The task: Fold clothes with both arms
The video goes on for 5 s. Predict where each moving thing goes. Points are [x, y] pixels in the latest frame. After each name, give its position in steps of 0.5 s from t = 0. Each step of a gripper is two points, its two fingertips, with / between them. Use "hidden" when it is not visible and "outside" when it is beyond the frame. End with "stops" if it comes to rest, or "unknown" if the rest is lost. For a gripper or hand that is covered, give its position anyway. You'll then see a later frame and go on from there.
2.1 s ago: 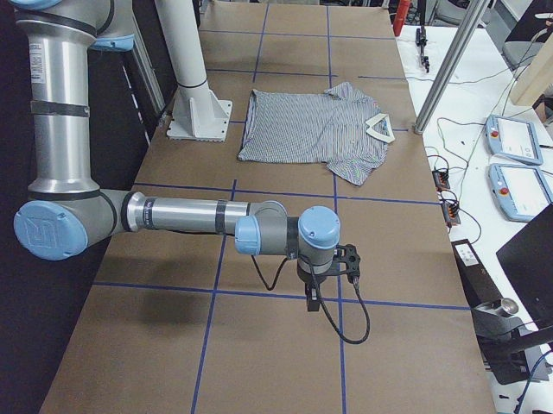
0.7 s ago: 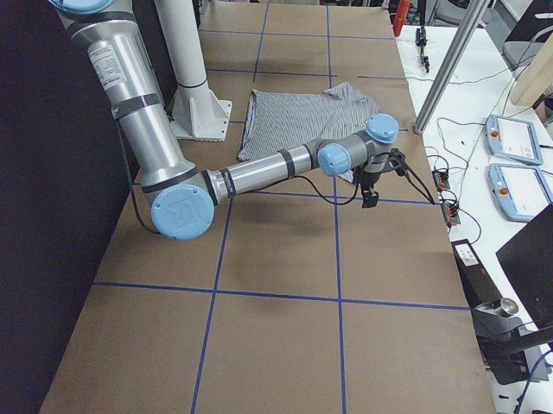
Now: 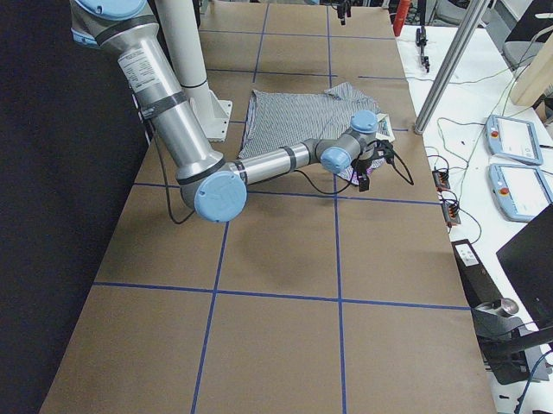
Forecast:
robot's left gripper: [350, 22]/[346, 30] [353, 22]/[349, 29] [353, 22]/[349, 29] [353, 22]/[349, 29] [352, 22]/[348, 29] [351, 22]/[347, 30] [351, 22]/[347, 30] [351, 23]/[347, 30] [350, 43]/[350, 50] [344, 69]/[347, 76] [341, 77]/[344, 86]
robot's right gripper: [360, 171]/[365, 189] [355, 173]/[360, 191] [353, 177]/[358, 192] [357, 183]/[357, 184] [355, 165]/[356, 165] [353, 140]/[353, 140] [355, 127]/[355, 128] [356, 129]/[360, 137] [351, 122]/[354, 137] [348, 132]/[349, 148] [347, 140]/[350, 157]

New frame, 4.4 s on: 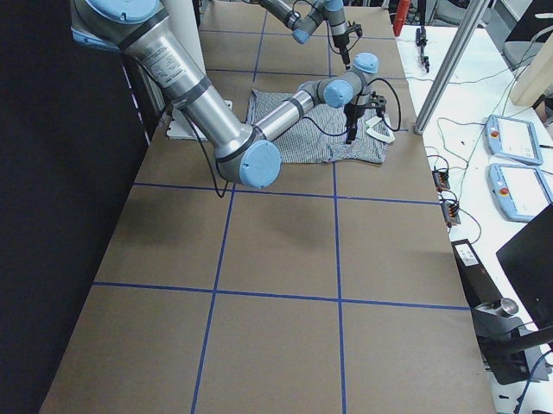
robot's left gripper: [345, 66]/[347, 73] [341, 76]/[344, 85] [343, 79]/[346, 88] [345, 81]/[347, 89] [345, 84]/[347, 89] [346, 85]/[346, 86] [346, 82]/[346, 82] [350, 103]/[350, 103] [351, 107]/[352, 110] [344, 94]/[347, 103] [324, 78]/[326, 86]
robot's right gripper: [347, 128]/[348, 144] [347, 140]/[350, 157] [346, 140]/[349, 158] [346, 141]/[349, 158] [346, 141]/[349, 158] [346, 142]/[349, 159] [345, 143]/[348, 161] [345, 145]/[347, 162] [345, 145]/[347, 162] [337, 145]/[340, 162] [299, 145]/[297, 163]

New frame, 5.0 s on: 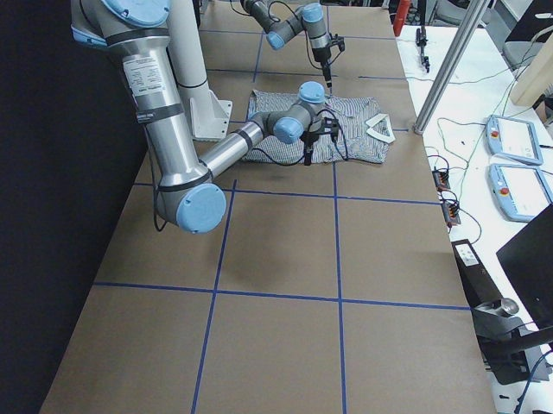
robot's left gripper: [325, 78]/[327, 86] [317, 72]/[318, 81] [316, 72]/[317, 81] [316, 71]/[316, 80] [316, 71]/[316, 80] [315, 71]/[316, 80] [315, 71]/[316, 79] [315, 71]/[316, 80] [314, 72]/[314, 81] [296, 82]/[299, 90] [266, 88]/[271, 97]
robot's right gripper: [301, 146]/[299, 164] [258, 144]/[252, 160] [244, 146]/[237, 161] [244, 147]/[237, 162] [246, 151]/[238, 166] [247, 150]/[239, 165] [245, 153]/[240, 164] [243, 155]/[240, 161] [242, 158]/[242, 158] [246, 152]/[246, 152] [249, 148]/[248, 148]

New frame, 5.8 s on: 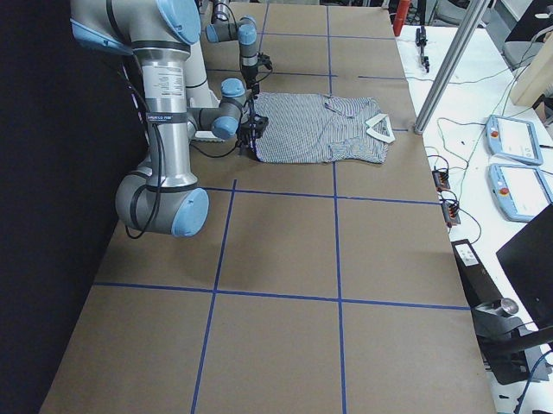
striped polo shirt: [316, 129] [316, 129] [316, 129] [316, 129] [316, 129] [317, 129] [316, 128] [308, 126] [299, 123] [289, 122] [297, 122]
robot's left gripper: [249, 91]/[255, 100] [250, 89]/[256, 98] [251, 89]/[256, 98] [252, 90]/[257, 98] [253, 94]/[254, 96] [254, 94]/[254, 94] [254, 88]/[254, 88] [252, 80]/[252, 81] [243, 67]/[243, 67] [232, 60]/[232, 60] [261, 57]/[261, 57]
robot's right gripper: [249, 148]/[249, 148] [249, 147]/[249, 148] [249, 147]/[249, 148] [249, 148]/[249, 148] [249, 147]/[249, 148] [251, 147]/[251, 147] [253, 148]/[252, 149] [251, 142]/[251, 143] [230, 136]/[230, 136] [225, 129]/[224, 130] [263, 119]/[263, 119]

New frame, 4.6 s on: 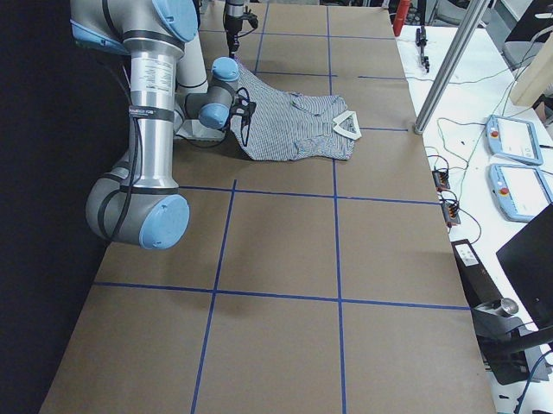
striped polo shirt: [288, 122] [299, 122] [309, 122] [316, 123] stops
robot's left gripper: [232, 60]/[232, 60] [265, 57]/[265, 57] [298, 58]/[298, 59] [321, 72]/[321, 72] [326, 80]/[326, 80] [328, 82]/[328, 82] [329, 84]/[330, 85] [326, 79]/[333, 84] [324, 72]/[331, 77] stops
robot's right gripper: [227, 128]/[227, 129] [268, 118]/[268, 119] [310, 123]/[310, 124] [334, 133]/[334, 133] [344, 147]/[344, 148] [347, 146]/[347, 146] [345, 146]/[345, 147] [344, 137]/[341, 152] [316, 141]/[311, 159] [293, 148]/[288, 165] [288, 150]/[284, 165]

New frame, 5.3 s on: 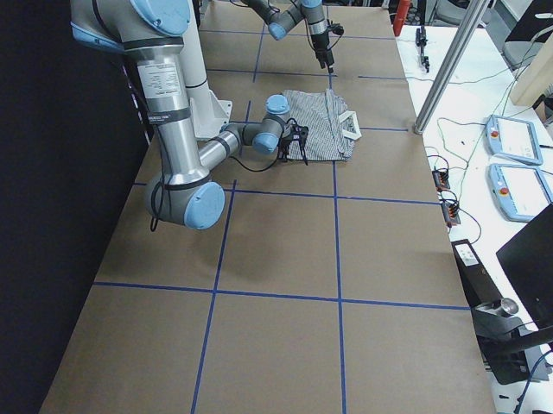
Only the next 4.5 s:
striped polo shirt: [317, 126] [304, 135] [290, 144] [277, 152] stops
robot's left gripper: [323, 70]/[331, 75] [323, 71]/[330, 75] [323, 71]/[330, 76] [318, 74]/[325, 79] [281, 87]/[288, 94] [258, 101]/[265, 110] [255, 105]/[263, 114] [253, 108]/[260, 116] [255, 112]/[258, 115] [259, 112]/[259, 112]
robot's right gripper: [287, 154]/[285, 162] [285, 158]/[285, 158] [254, 169]/[254, 170] [227, 176]/[226, 178] [242, 152]/[236, 167] [266, 132]/[259, 151] [270, 131]/[262, 151] [271, 131]/[264, 151] stops

